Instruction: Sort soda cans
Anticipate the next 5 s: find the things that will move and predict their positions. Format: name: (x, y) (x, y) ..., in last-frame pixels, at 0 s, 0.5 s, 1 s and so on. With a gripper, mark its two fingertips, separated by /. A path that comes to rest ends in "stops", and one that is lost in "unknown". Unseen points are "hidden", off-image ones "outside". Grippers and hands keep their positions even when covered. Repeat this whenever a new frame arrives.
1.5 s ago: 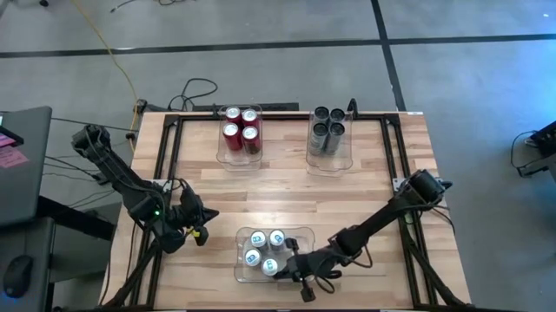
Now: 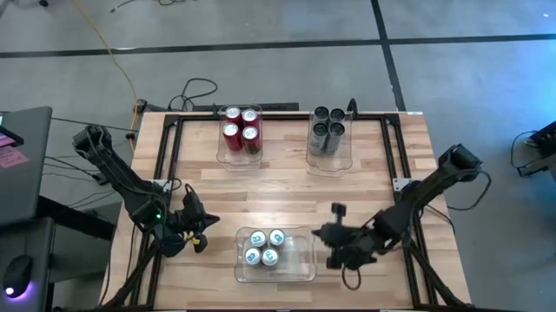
clear bin of silver cans: (275, 254) (275, 254) (275, 254) (275, 254) (274, 253) (272, 250) (268, 248) (263, 246) stops
silver soda can: (270, 257) (270, 257) (270, 257) (270, 257) (269, 256) (266, 253) (262, 251) (259, 250) stops
robot's left gripper: (220, 219)/(220, 219) (221, 232)/(221, 233) (232, 238)/(232, 238) (235, 246)/(235, 246) (235, 249)/(235, 249) (233, 256)/(233, 257) (230, 262)/(230, 262) (229, 266)/(229, 266) (218, 252)/(217, 252) (217, 230)/(217, 230) (221, 237)/(221, 237)
robot's right gripper: (311, 235)/(311, 234) (326, 254)/(326, 254) (318, 271)/(318, 271) (314, 267)/(314, 267) (311, 253)/(311, 253) (305, 242)/(305, 242) (297, 226)/(297, 226) (297, 218)/(297, 217) (327, 241)/(327, 241) (311, 261)/(311, 261) (294, 260)/(294, 260)

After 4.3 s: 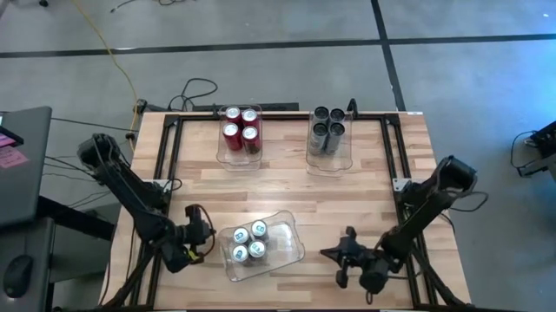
clear bin of silver cans: (261, 245) (261, 245) (262, 238) (266, 231) (271, 221) (276, 211) (279, 204) stops
silver soda can: (258, 250) (258, 250) (259, 243) (263, 235) (271, 225) (278, 215) (282, 207) stops
robot's left gripper: (216, 232)/(216, 232) (218, 234)/(218, 234) (222, 238)/(222, 238) (224, 243)/(224, 243) (233, 244)/(233, 244) (247, 236)/(247, 236) (251, 231)/(251, 231) (236, 218)/(236, 220) (234, 172)/(237, 185) (235, 163)/(237, 176) (235, 156)/(237, 169)
robot's right gripper: (322, 253)/(322, 253) (297, 264)/(297, 264) (290, 251)/(290, 251) (294, 235)/(294, 235) (298, 219)/(298, 219) (305, 201)/(305, 201) (307, 189)/(307, 189) (314, 191)/(314, 190) (317, 202)/(319, 199) stops

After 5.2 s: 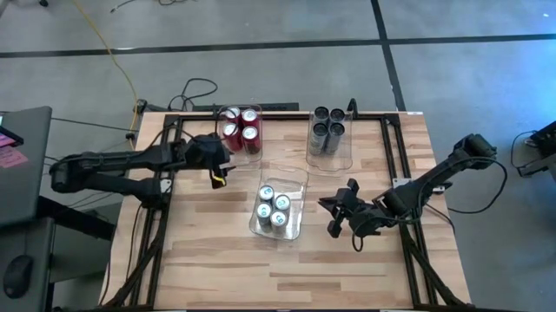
clear bin of red cans: (240, 138) (240, 138) (240, 138) (236, 144) (233, 156) (230, 174) (227, 189) stops
robot's left gripper: (234, 154)/(236, 166) (236, 158)/(238, 169) (236, 161)/(237, 164) (234, 170)/(234, 171) (229, 187)/(229, 189) (224, 210)/(224, 211) (219, 225)/(218, 227) (223, 225)/(221, 230) (225, 223)/(222, 233) (226, 220)/(224, 230) (220, 203)/(219, 213)
robot's right gripper: (318, 203)/(319, 200) (318, 204)/(320, 200) (318, 203)/(320, 200) (318, 204)/(320, 201) (318, 202)/(319, 199) (317, 201)/(318, 198) (312, 195)/(313, 193) (309, 184)/(309, 183) (301, 175)/(302, 174) (300, 168)/(301, 167) (308, 190)/(308, 190)

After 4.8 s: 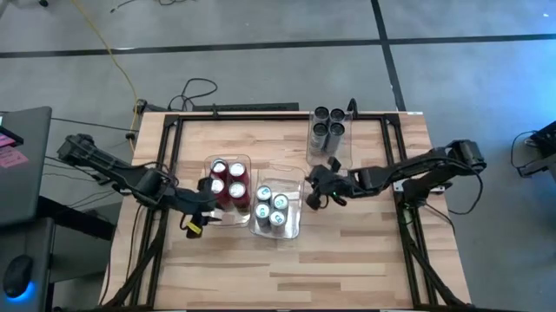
clear bin of silver cans: (277, 202) (277, 202) (276, 200) (275, 199) (275, 199) (273, 199) (273, 197) (273, 195) stops
silver soda can: (280, 205) (280, 205) (279, 204) (278, 203) (278, 203) (276, 203) (276, 200) (276, 197) stops
robot's left gripper: (224, 210)/(222, 220) (219, 197)/(219, 207) stops
robot's right gripper: (304, 178)/(304, 177) (307, 193)/(307, 193) (300, 182)/(301, 182) (297, 173)/(298, 173) (307, 201)/(307, 201) (296, 231)/(296, 230) (292, 244)/(292, 243) (285, 238)/(285, 237) (284, 228)/(284, 227) (306, 221)/(306, 219) (320, 180)/(324, 168)

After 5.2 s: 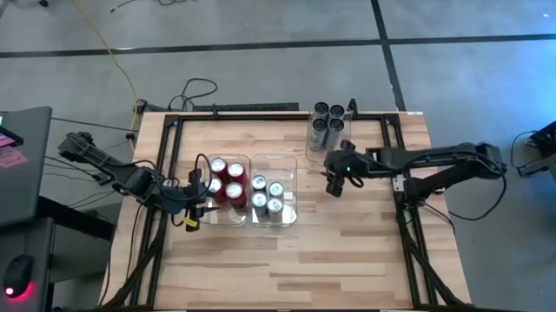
clear bin of black cans: (328, 136) (328, 136) (328, 136) (327, 153) (326, 169) (324, 181) (323, 185) (321, 190) stops
robot's left gripper: (220, 197)/(220, 208) (220, 197)/(220, 208) (220, 197)/(220, 208) (220, 197)/(220, 208) (220, 197)/(220, 208) (220, 196)/(220, 207) (220, 196)/(220, 206) (220, 196)/(220, 206) (220, 196)/(220, 206) (215, 189)/(216, 199) (214, 180)/(215, 188)
robot's right gripper: (320, 174)/(325, 162) (320, 167)/(324, 159) (319, 166)/(319, 165) (319, 176)/(320, 175) (319, 198)/(319, 198) (319, 223)/(319, 223) (314, 227)/(314, 227) (315, 231)/(315, 230) (315, 235)/(315, 232) (314, 235)/(314, 225) (323, 208)/(323, 200)

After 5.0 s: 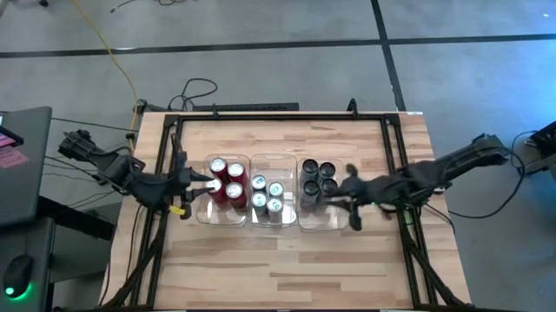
robot's left gripper: (214, 180)/(215, 188) (219, 189)/(219, 189) (209, 186)/(209, 186) (203, 185)/(203, 185) (210, 193)/(210, 193) (212, 195)/(212, 196) (211, 197)/(211, 197) (213, 193)/(213, 193) (215, 189)/(215, 189) stops
robot's right gripper: (323, 208)/(323, 200) (341, 182)/(341, 182) (355, 176)/(355, 176) (359, 178)/(359, 178) (359, 180)/(359, 179) (359, 184)/(359, 184) (361, 180)/(361, 179) (361, 176)/(361, 176) (353, 177)/(353, 176) (350, 175)/(350, 175) (347, 178)/(347, 178)

